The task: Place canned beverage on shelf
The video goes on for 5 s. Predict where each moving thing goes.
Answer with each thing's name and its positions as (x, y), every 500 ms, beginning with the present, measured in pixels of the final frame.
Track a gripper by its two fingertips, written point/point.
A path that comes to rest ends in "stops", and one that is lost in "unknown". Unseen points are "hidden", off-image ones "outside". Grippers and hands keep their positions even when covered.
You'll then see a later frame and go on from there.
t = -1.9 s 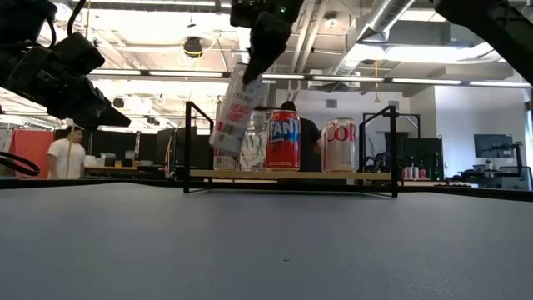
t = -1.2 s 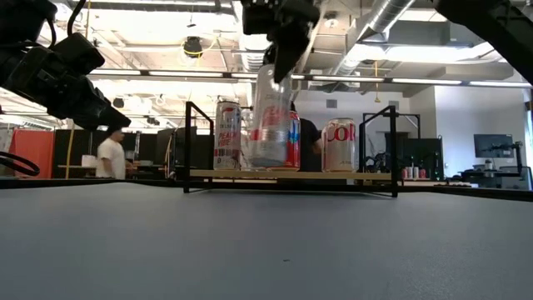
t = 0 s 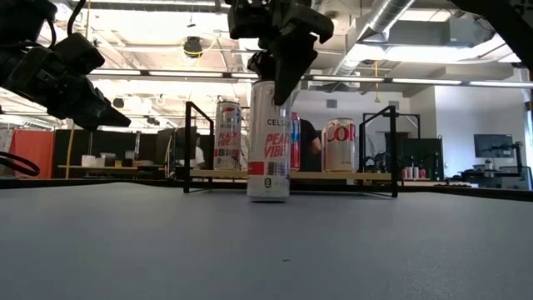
robot's right gripper: (280, 101)/(267, 108) (282, 103)/(266, 108) (288, 35)/(272, 45) outside (380, 20)/(355, 21) (413, 62)/(381, 62) (410, 64)/(380, 63) (382, 94)/(365, 93) (379, 67)/(363, 68) (386, 46)/(371, 52) (385, 51)/(370, 57)

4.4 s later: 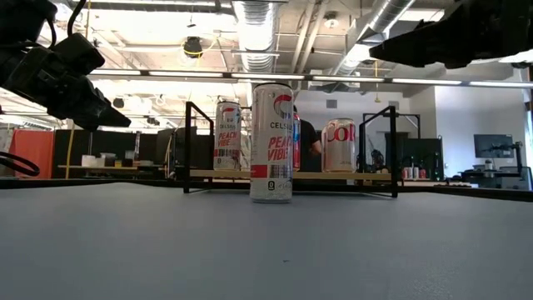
white Celsius Peach Vibe can: (272, 143) (272, 143) (272, 143) (272, 143) (272, 143) (271, 143) (269, 143) (270, 142) (277, 140) (305, 142) (303, 142)
robot's right gripper: (384, 47)/(370, 53) (385, 51)/(370, 57) (392, 51)/(370, 58) (327, 59)/(316, 70) (296, 71)/(288, 83) (284, 74)/(275, 85) (264, 101)/(255, 111) (262, 97)/(255, 107) (271, 101)/(273, 109) (292, 102)/(297, 107) (289, 103)/(291, 108)

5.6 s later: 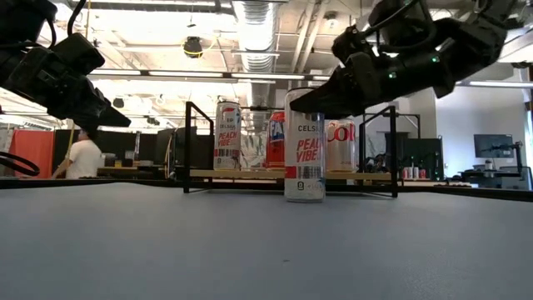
white Celsius Peach Vibe can: (305, 145) (300, 144) (297, 145) stops
robot's right gripper: (293, 109)/(294, 115) (286, 111)/(285, 115) (288, 116)/(287, 118) (284, 113)/(282, 117) (285, 121)/(285, 123) (290, 118)/(284, 119) (288, 113)/(284, 116) (284, 105)/(281, 111) (285, 108)/(282, 112) stops

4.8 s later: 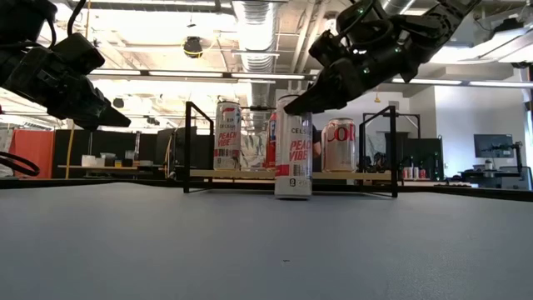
robot's right gripper: (286, 110)/(283, 114) (292, 109)/(285, 116) (293, 107)/(285, 114) (294, 106)/(286, 115) (323, 58)/(311, 75) (308, 82)/(295, 95) (301, 98)/(286, 109) (319, 54)/(295, 73) (306, 73)/(281, 87) (307, 86)/(282, 100) (307, 93)/(283, 107)

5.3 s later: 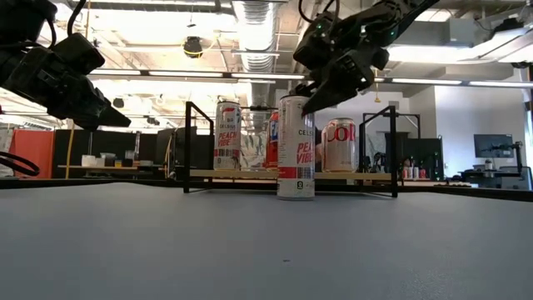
white Celsius Peach Vibe can: (297, 148) (270, 117) (244, 86) (226, 112) (227, 126) (227, 128) stops
robot's right gripper: (303, 109)/(281, 120) (289, 100)/(279, 109) (246, 52)/(248, 62) (219, 78)/(225, 86) (222, 92)/(228, 100) (218, 97)/(224, 104) (220, 103)/(226, 110) (219, 103)/(227, 111) (219, 103)/(227, 112) (219, 104)/(226, 112) (218, 96)/(225, 104)

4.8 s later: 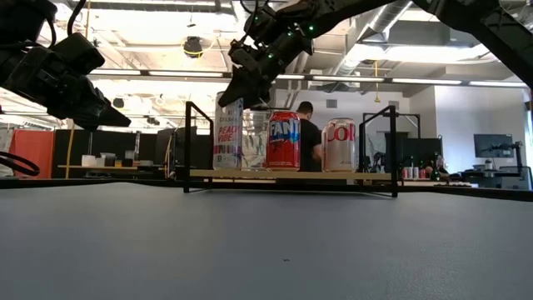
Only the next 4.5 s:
robot's right gripper: (220, 101)/(228, 110) (213, 86)/(222, 94) (216, 90)/(224, 96) (222, 65)/(231, 74) (294, 35)/(290, 55) outside outside outside stops

